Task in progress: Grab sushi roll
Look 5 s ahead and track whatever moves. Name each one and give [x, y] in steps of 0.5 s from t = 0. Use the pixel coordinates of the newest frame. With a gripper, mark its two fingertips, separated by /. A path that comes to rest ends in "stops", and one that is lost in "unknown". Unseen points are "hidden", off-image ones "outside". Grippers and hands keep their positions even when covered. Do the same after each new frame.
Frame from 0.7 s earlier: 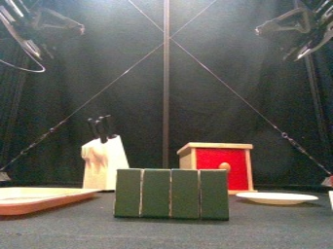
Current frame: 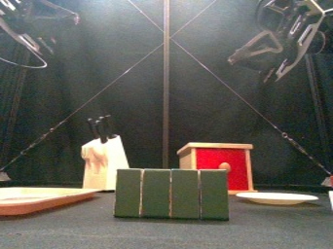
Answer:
left gripper: [78, 17]/[77, 22] [78, 23]/[77, 29] [78, 28]/[77, 34] [77, 29]/[76, 35] [77, 30]/[76, 36] [76, 32]/[75, 38] [76, 34]/[75, 40] [77, 36]/[76, 41] stops
right gripper: [229, 59]/[231, 63] [217, 78]/[222, 80] [204, 92]/[209, 93] [194, 106]/[199, 107] [191, 121]/[196, 122] [181, 122]/[185, 123] [178, 131]/[180, 143] [173, 155]/[176, 163] [167, 180]/[172, 181] [165, 199]/[170, 194] [165, 200]/[168, 196]

